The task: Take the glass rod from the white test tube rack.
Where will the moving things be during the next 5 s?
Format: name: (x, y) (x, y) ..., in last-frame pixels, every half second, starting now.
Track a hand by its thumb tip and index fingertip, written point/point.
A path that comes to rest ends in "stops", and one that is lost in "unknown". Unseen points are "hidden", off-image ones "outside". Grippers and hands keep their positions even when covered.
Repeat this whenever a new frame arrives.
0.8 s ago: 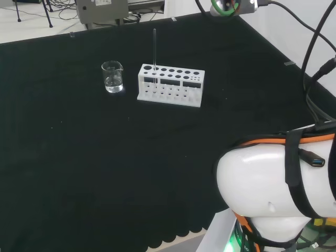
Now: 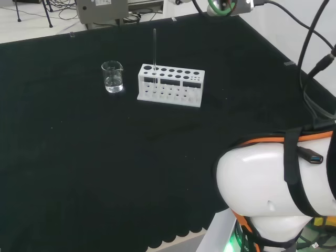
five-fingered robot hand: outside outside outside outside outside outside outside (143, 12)/(140, 4) (146, 18)/(144, 8) (150, 27)/(149, 13) (151, 33)/(150, 18)

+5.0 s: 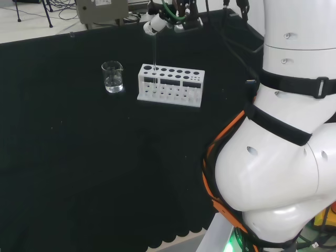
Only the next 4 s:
clear glass rod: (155, 61) (155, 61) (155, 61) (155, 61) (155, 61) (154, 60) (152, 54) (151, 41) (150, 36)
five-fingered robot hand: (151, 33)/(150, 18) (152, 39)/(151, 25) (153, 42)/(153, 29) (153, 43)/(152, 32) (153, 44)/(150, 35) (154, 44)/(149, 36) (152, 41)/(147, 33) (151, 30)/(147, 22) (151, 19)/(148, 10)

